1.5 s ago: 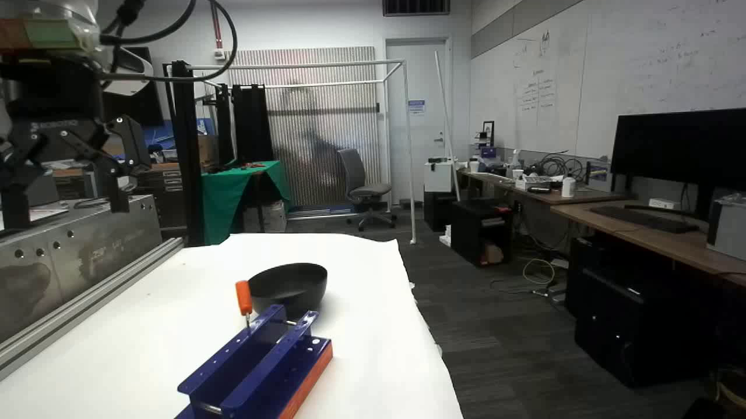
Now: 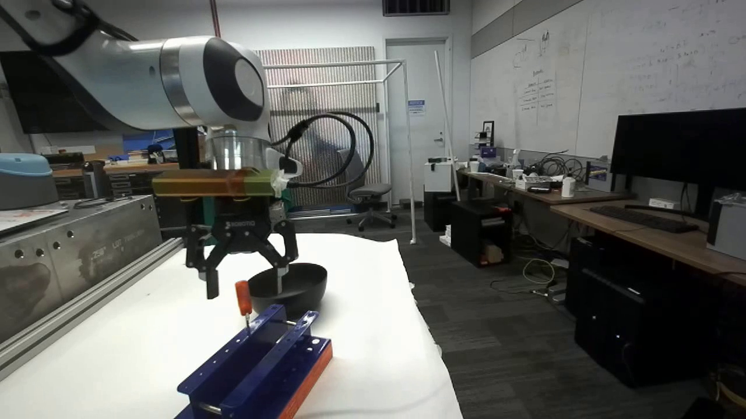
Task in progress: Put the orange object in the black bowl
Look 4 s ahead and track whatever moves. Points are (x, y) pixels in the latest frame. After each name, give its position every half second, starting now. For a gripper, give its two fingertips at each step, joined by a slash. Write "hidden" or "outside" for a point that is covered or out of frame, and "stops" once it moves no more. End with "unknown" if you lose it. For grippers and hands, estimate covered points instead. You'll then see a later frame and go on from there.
orange T-handle hex key: (245, 306) (244, 305) (243, 291) (224, 234) (241, 255) (258, 275) (270, 292) (272, 300) (272, 301)
black two-finger gripper: (213, 298)/(282, 292) (233, 309)/(259, 309) (235, 292)/(253, 290) (219, 234)/(238, 230) (235, 250)/(252, 245) (250, 267)/(266, 259) (256, 279)/(278, 267) (235, 277)/(272, 265) (213, 271)/(258, 263)

